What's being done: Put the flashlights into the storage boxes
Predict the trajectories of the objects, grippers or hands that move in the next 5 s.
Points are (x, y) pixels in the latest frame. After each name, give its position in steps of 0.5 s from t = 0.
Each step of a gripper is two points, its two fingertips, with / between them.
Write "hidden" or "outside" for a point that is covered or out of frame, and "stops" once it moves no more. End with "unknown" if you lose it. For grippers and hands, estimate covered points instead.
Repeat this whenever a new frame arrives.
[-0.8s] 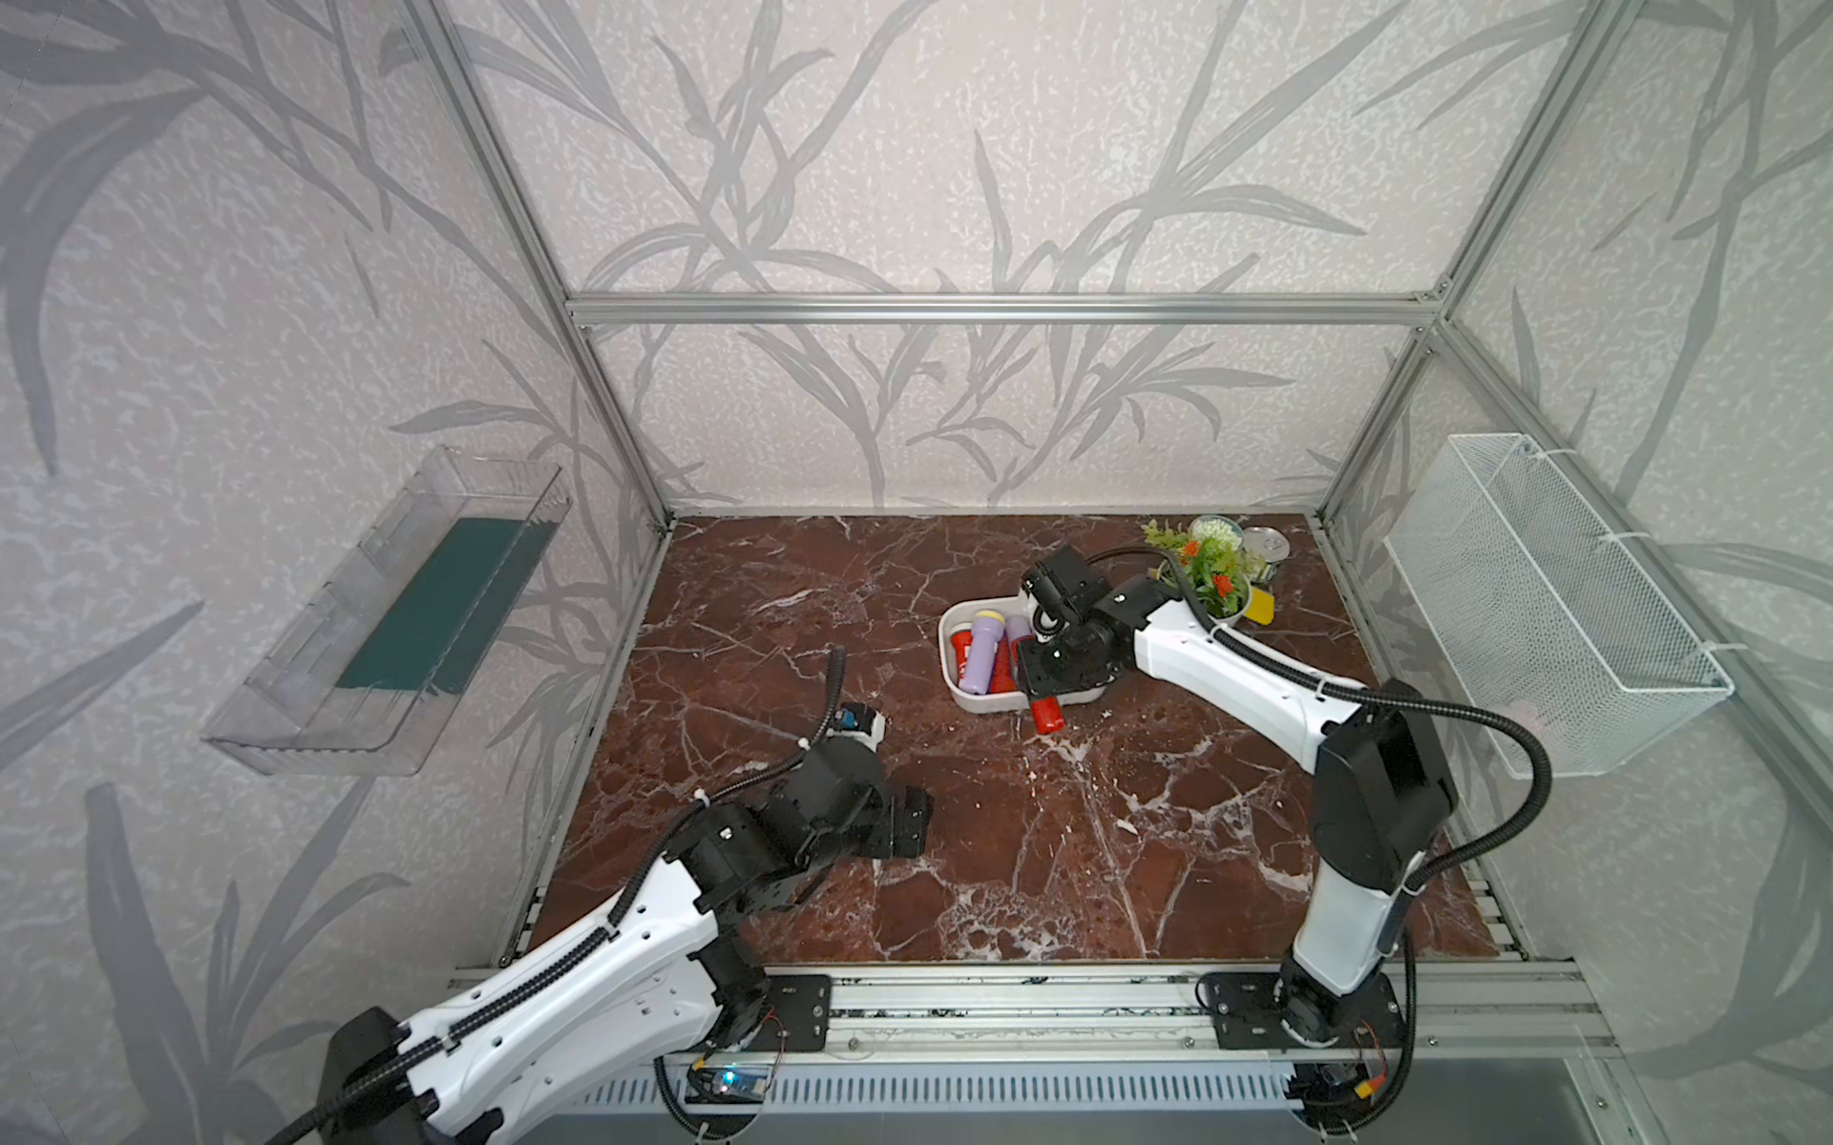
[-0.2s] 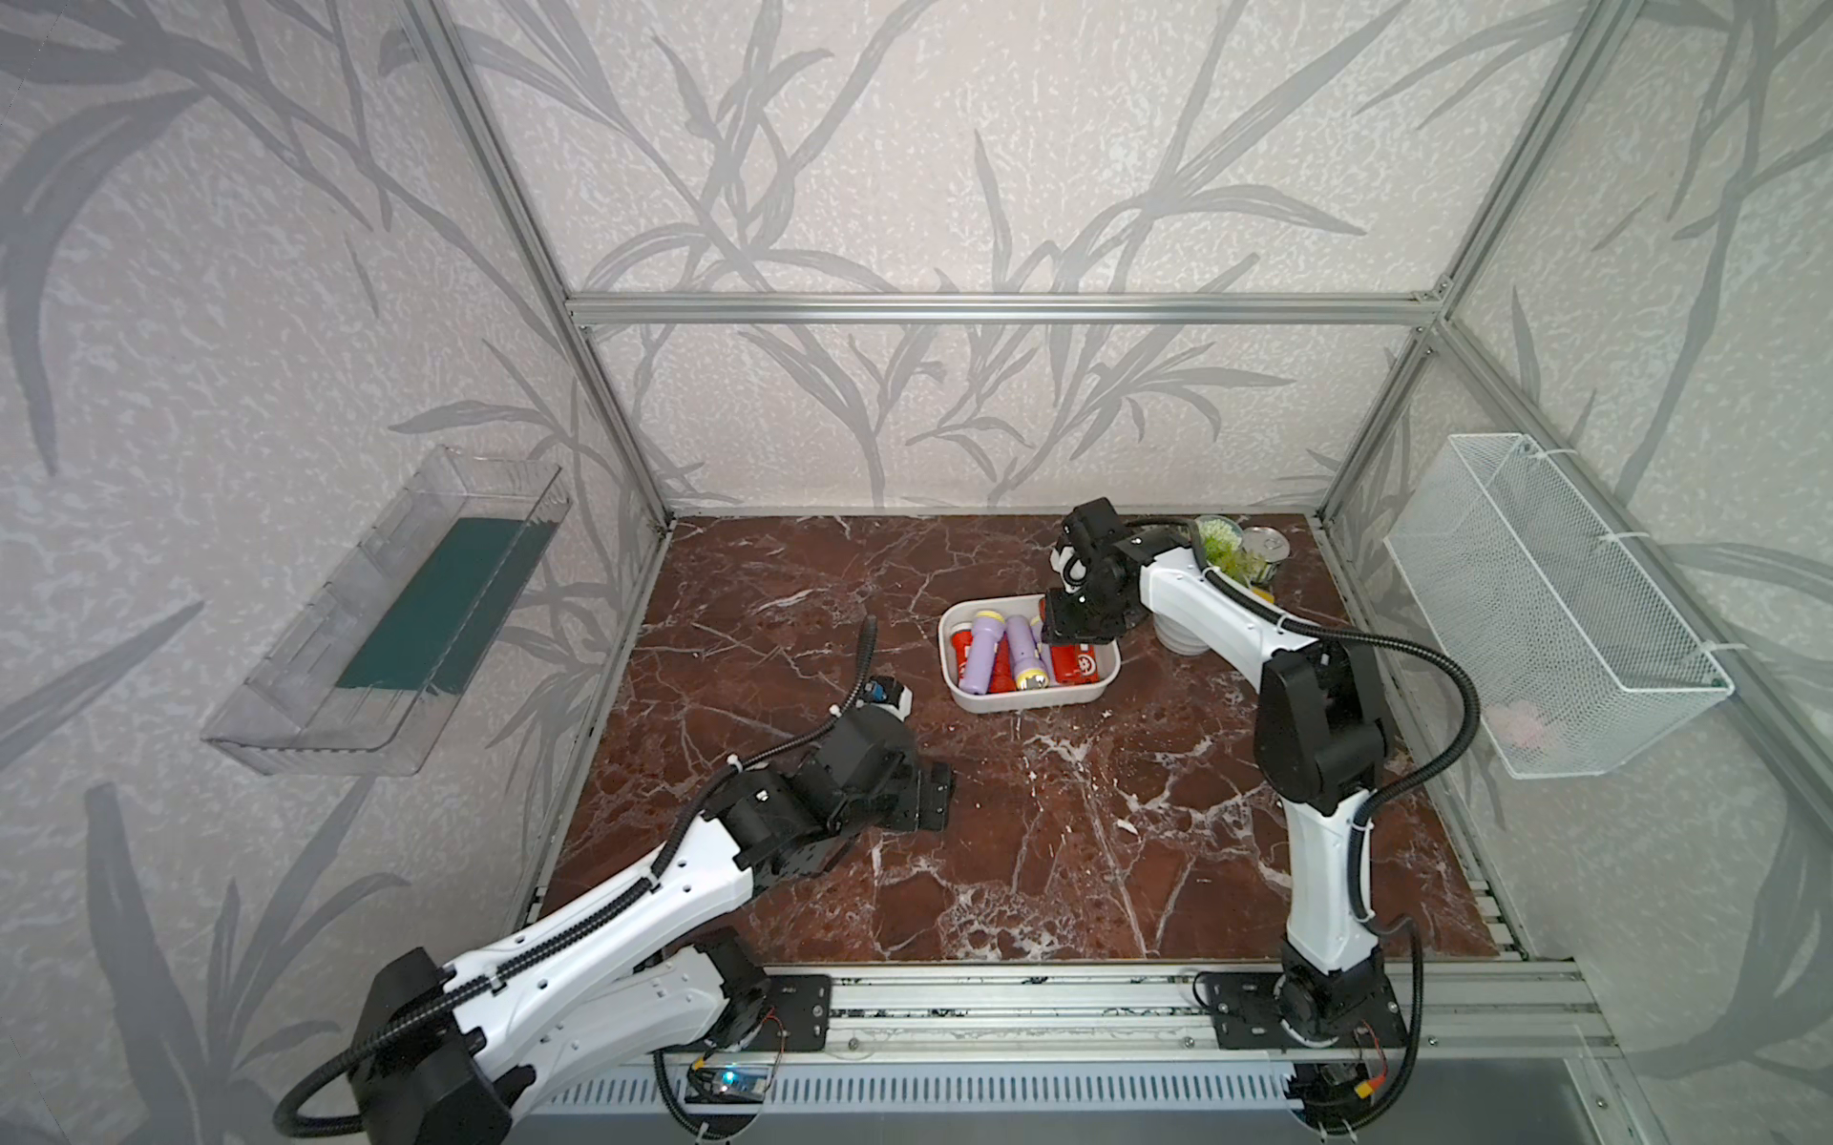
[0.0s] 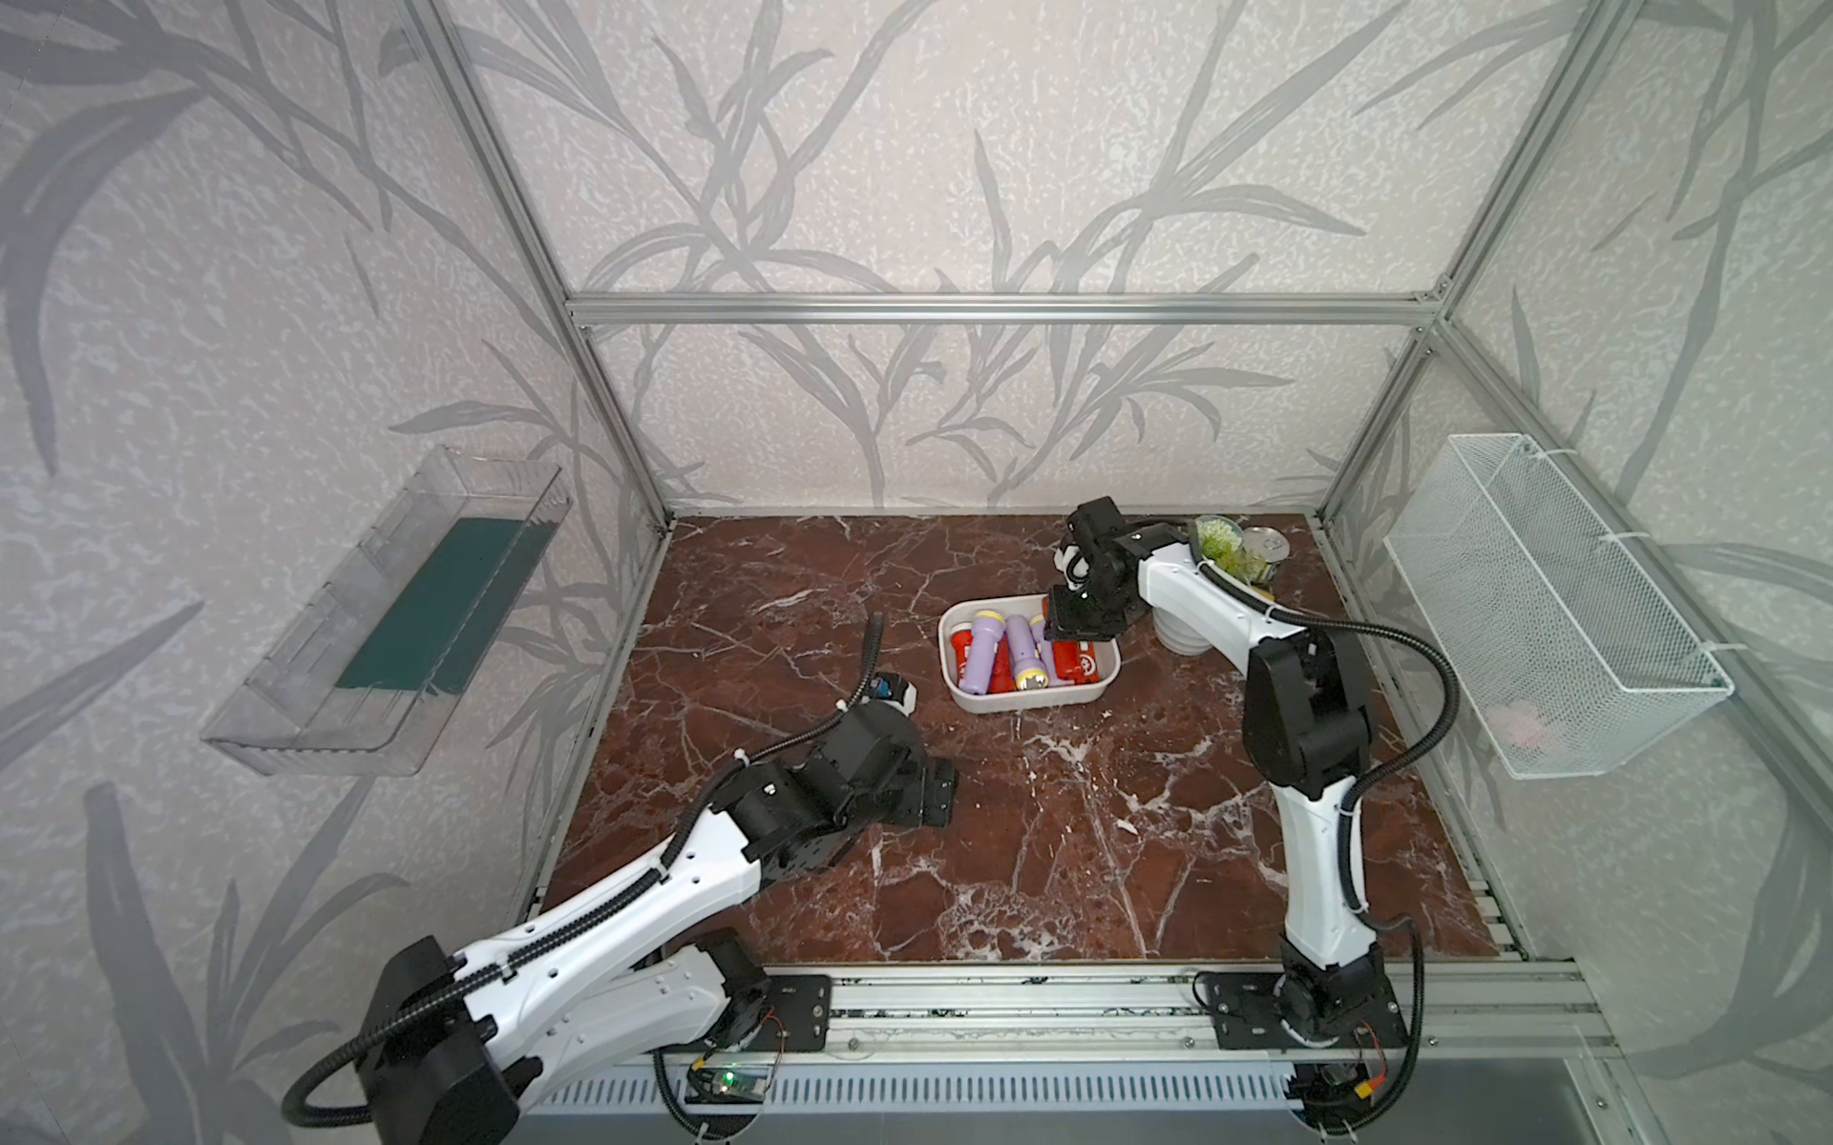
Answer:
robot's left gripper: (883, 767)/(957, 778) (891, 758)/(964, 770) (885, 738)/(960, 750) (858, 691)/(934, 699) (828, 675)/(903, 687) (734, 655)/(810, 649) (696, 679)/(768, 660) (712, 683)/(780, 669) stops
robot's right gripper: (1043, 635)/(1068, 636) (1028, 638)/(1077, 640) (1056, 626)/(1119, 624) (1112, 731)/(1178, 723) (1132, 755)/(1199, 741) (1159, 696)/(1235, 678) (1181, 670)/(1255, 659) (1162, 674)/(1229, 660) stops

